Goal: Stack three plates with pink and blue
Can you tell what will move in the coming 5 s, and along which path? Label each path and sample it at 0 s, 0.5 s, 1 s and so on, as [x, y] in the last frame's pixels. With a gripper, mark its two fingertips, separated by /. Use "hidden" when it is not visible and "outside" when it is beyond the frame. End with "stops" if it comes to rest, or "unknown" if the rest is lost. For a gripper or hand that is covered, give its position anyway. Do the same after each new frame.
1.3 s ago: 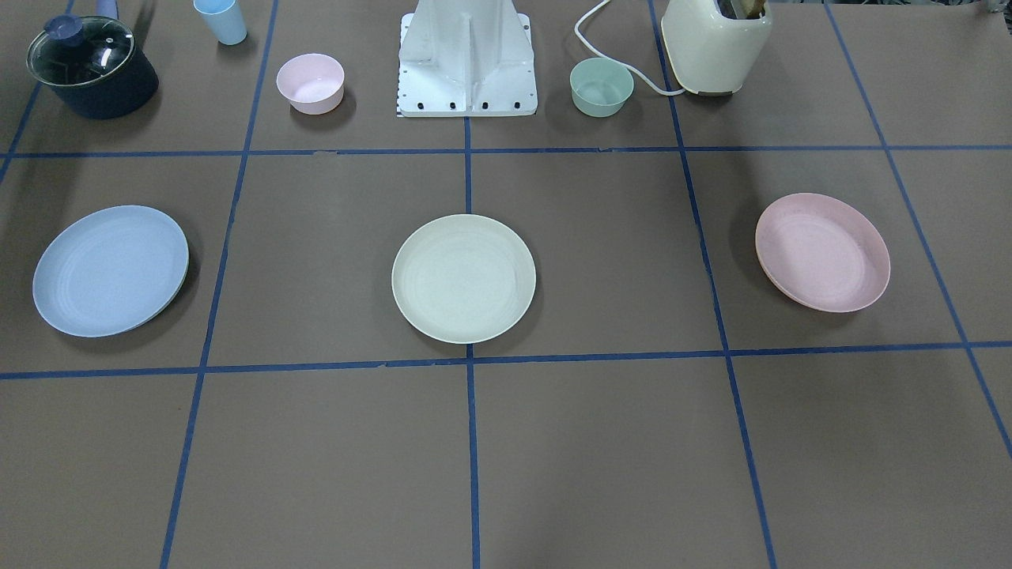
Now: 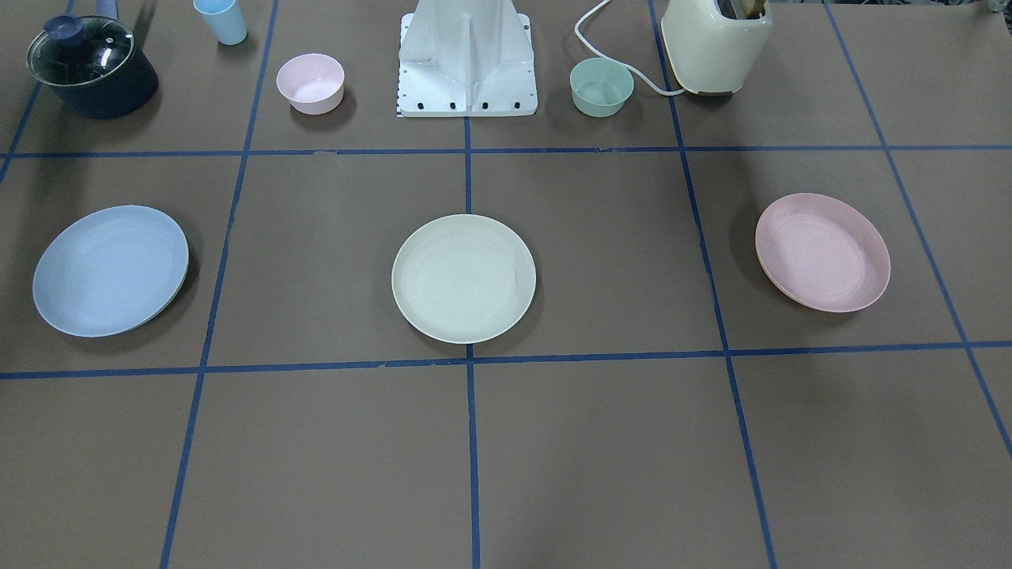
pink plate: [822, 253] [822, 253] [822, 253] [822, 253] [822, 253] [822, 253] [806, 241] [787, 229] [764, 217] [670, 225] [576, 233]
robot's left gripper: outside outside outside [974, 258]/[917, 232] [931, 259]/[880, 240] [904, 264]/[859, 248] [881, 265]/[864, 259] [867, 264]/[863, 263] [833, 243]/[831, 242] [787, 235]/[785, 234] [668, 244]/[666, 242]

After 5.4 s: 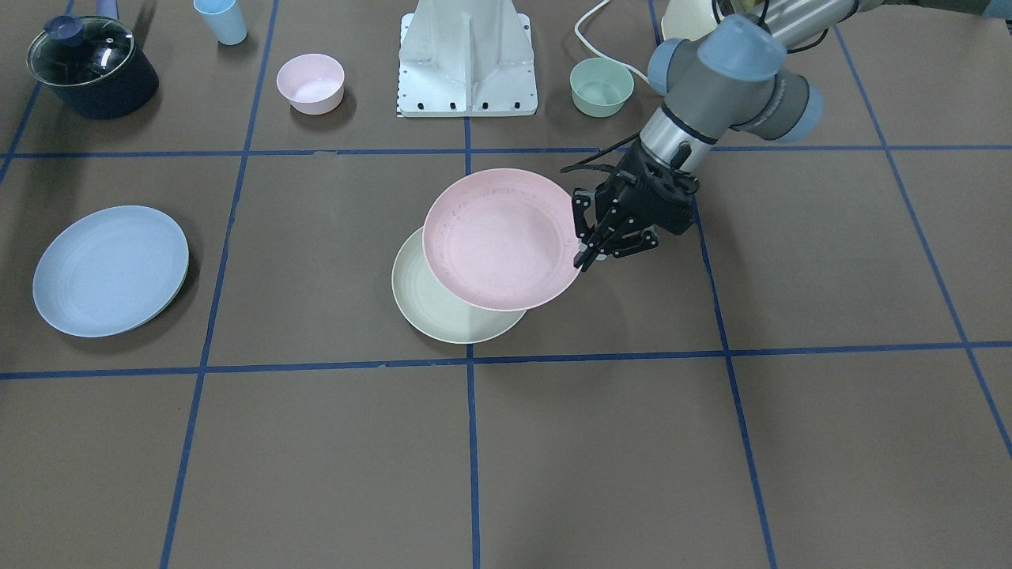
pink plate: [503, 239] [485, 251] [468, 263] [459, 271] stops
light blue plate: [111, 270] [111, 270] [111, 270] [111, 270] [111, 270] [111, 270] [111, 270] [117, 266] [122, 262] [209, 266] [319, 273]
robot's left gripper: [581, 265]/[578, 264] [545, 287]/[543, 286] [528, 280]/[526, 279] [540, 283]/[510, 269] [615, 270]/[559, 241] [783, 280]/[719, 243] [902, 282]/[829, 247] stops
robot's right gripper: outside outside outside outside outside [27, 208]/outside [69, 239]/[17, 242] [65, 261]/[42, 262] [69, 260]/[65, 261] [132, 267]/[130, 268] [266, 282]/[264, 282]

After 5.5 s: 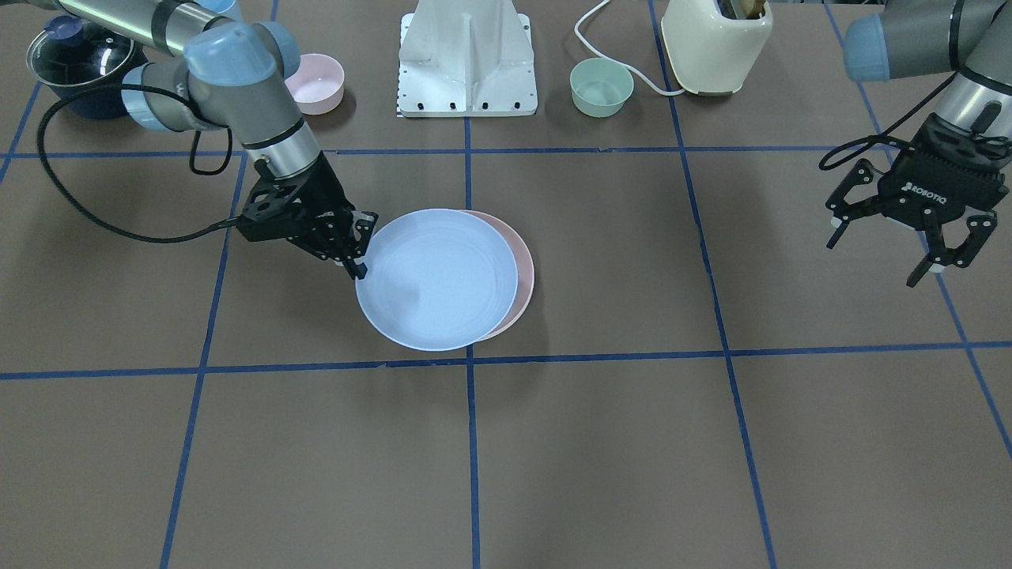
light blue plate: [436, 280] [459, 271] stops
robot's left gripper: [906, 281]/[833, 247] [906, 282]/[833, 247] [908, 283]/[834, 248] [927, 282]/[856, 252] outside/[959, 257] outside outside outside outside stops
robot's right gripper: [376, 268]/[373, 268] [399, 260]/[395, 260] [417, 262]/[370, 263] [335, 276]/[269, 277] [116, 285]/[31, 298] outside outside outside stops

